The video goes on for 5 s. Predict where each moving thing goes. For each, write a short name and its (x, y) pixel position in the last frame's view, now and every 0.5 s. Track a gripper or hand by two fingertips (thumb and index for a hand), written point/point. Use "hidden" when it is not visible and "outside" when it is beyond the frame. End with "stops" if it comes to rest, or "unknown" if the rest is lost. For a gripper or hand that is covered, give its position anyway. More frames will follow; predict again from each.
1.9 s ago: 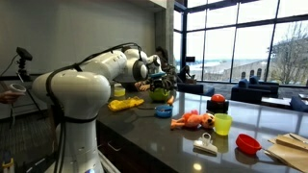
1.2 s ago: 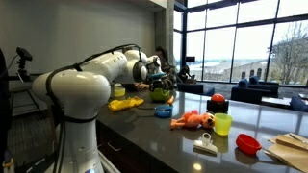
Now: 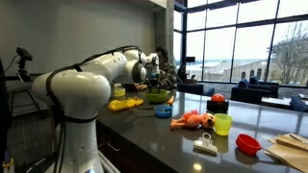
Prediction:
small green cup: (161, 95) (161, 95) (161, 95) (161, 95) (162, 95) (163, 94) (163, 93) (164, 92) (162, 85) (155, 79) (146, 76)
robot gripper: (150, 94)/(159, 94) (151, 95)/(160, 95) (153, 97)/(159, 97) (155, 97)/(157, 97) (155, 95)/(158, 95) (156, 94)/(158, 94) (156, 92)/(158, 92) (157, 90)/(159, 90) (156, 83)/(158, 83) (149, 78)/(151, 77) (140, 77)/(142, 76)

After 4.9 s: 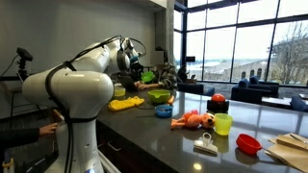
small green cup: (147, 76) (142, 76) (144, 76) (145, 76) (145, 76) (160, 76) (176, 76) (190, 84) (187, 94) (183, 102) (182, 102)
robot gripper: (141, 76)/(143, 75) (136, 77)/(138, 76) (138, 77)/(140, 76) (139, 77)/(141, 76) (139, 77)/(141, 76) (154, 76)/(155, 75) (169, 76)/(171, 75) (184, 83)/(186, 82) (180, 92)/(182, 91) (176, 99)/(178, 99) (175, 95)/(180, 94)
human hand on the left: (54, 131)/(59, 124) (50, 133)/(56, 127) (63, 126)/(67, 122) outside outside outside outside outside outside outside outside

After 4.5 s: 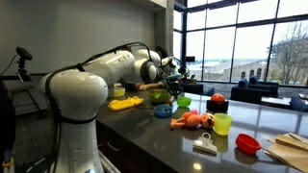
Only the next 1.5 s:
robot gripper: (176, 99)/(178, 99) (175, 96)/(180, 95) (173, 92)/(182, 90) (172, 88)/(183, 87)

